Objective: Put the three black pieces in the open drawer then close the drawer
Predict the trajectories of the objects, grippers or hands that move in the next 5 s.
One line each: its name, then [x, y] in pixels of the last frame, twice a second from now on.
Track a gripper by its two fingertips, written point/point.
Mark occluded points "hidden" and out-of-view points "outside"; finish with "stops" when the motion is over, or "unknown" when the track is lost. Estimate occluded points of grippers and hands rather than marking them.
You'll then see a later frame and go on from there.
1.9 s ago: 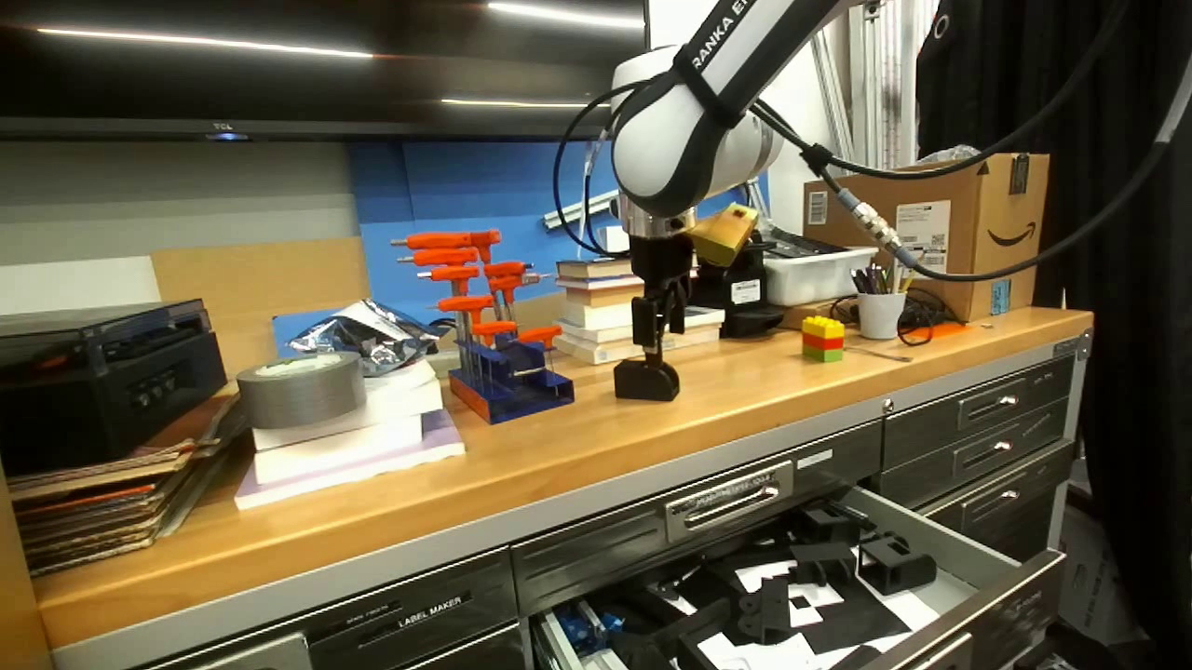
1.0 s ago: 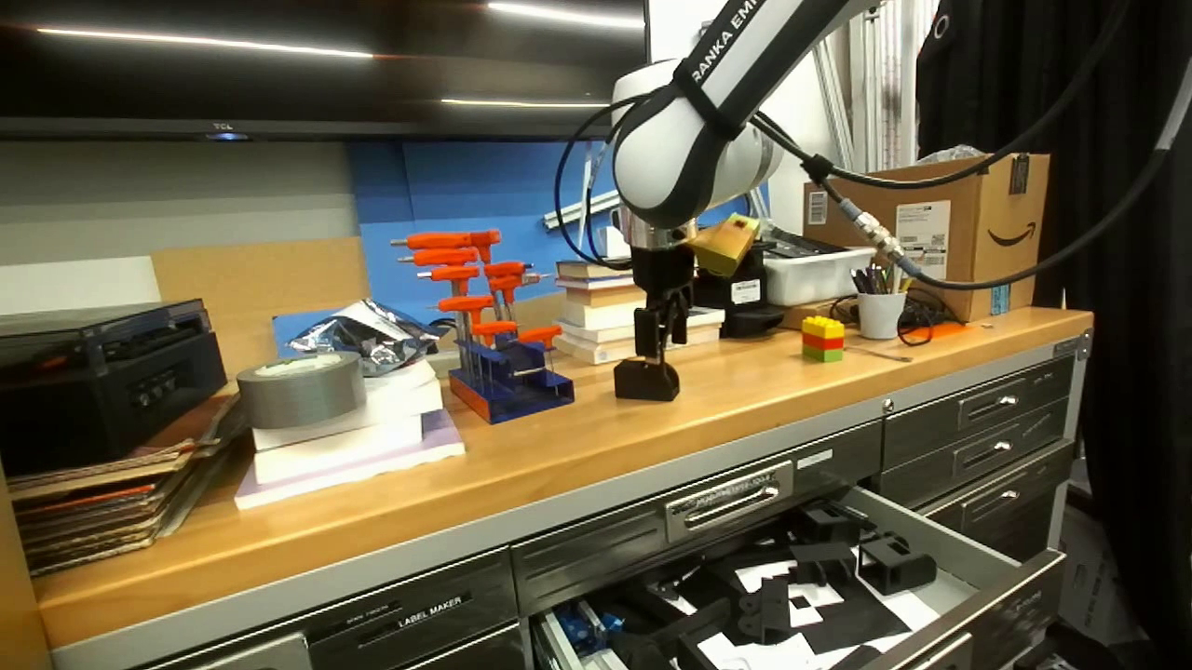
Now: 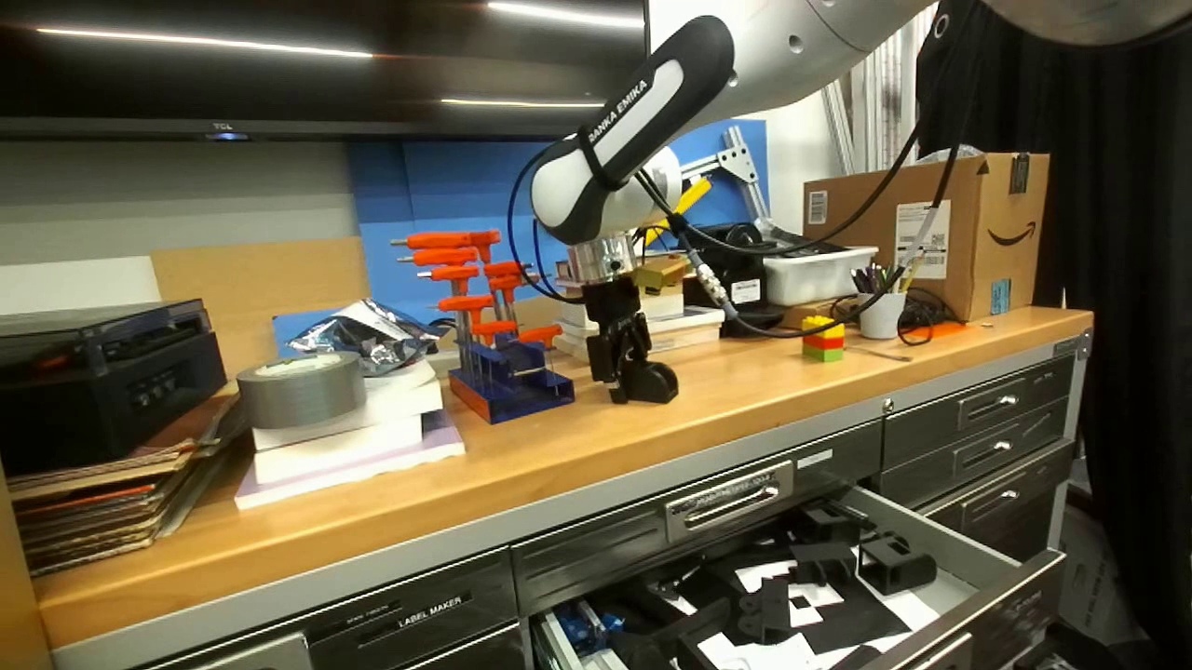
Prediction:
black plastic piece: [646, 381] [651, 383] [663, 383] [695, 382] [740, 395] [766, 429] [784, 467] [803, 506] [818, 550] [821, 565] [831, 586]
gripper: [645, 383]/[624, 405] [639, 384]/[625, 397] [654, 388]/[635, 399] [692, 387]/[666, 393] [744, 401]/[711, 403] [792, 434]/[752, 433] [804, 475]/[757, 464] [825, 511]/[778, 490] [859, 564]/[813, 537] [870, 587]/[827, 559] [874, 593]/[833, 566]

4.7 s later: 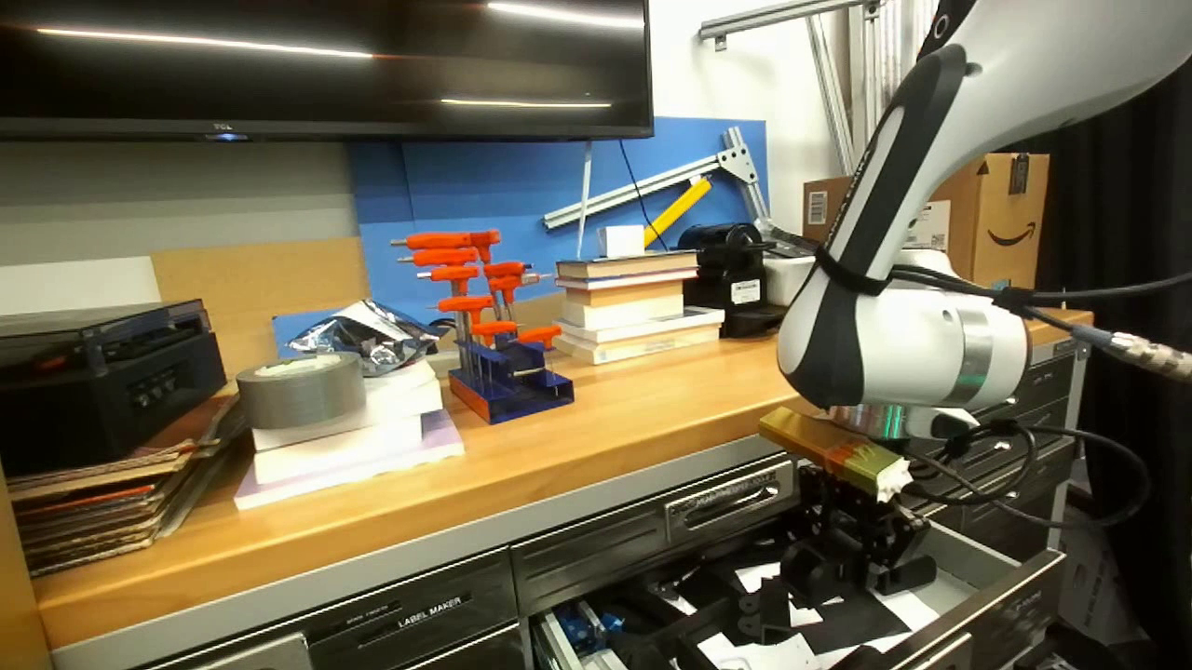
black plastic piece: [821, 566] [835, 596] [847, 622] [844, 621] [841, 620] [840, 620] [840, 620] [828, 611] [801, 592] [768, 570] [760, 565]
dark metal drawer: [801, 601] [801, 601] [801, 601] [801, 601] [801, 601] [801, 601] [801, 601] [788, 602] [760, 604] [727, 605] [719, 604]
gripper: [866, 587]/[825, 559] [881, 597]/[840, 569] [892, 601]/[837, 563] [906, 595]/[836, 551] [961, 604]/[884, 561] [1019, 640]/[930, 602] [1010, 657]/[920, 621] [961, 654]/[877, 616] [894, 639]/[824, 587] [855, 610]/[795, 555] [857, 572]/[800, 512]

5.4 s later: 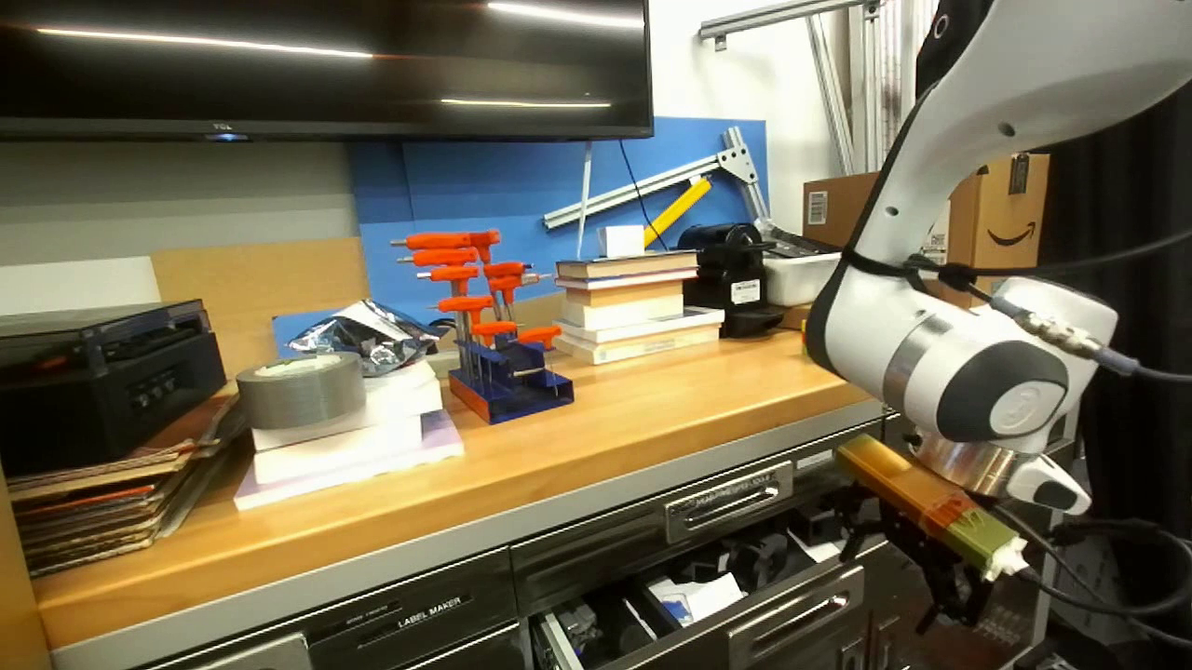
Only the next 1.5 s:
gripper: [917, 624]/[845, 560] outside/[894, 665] outside/[876, 654] [914, 650]/[828, 617]

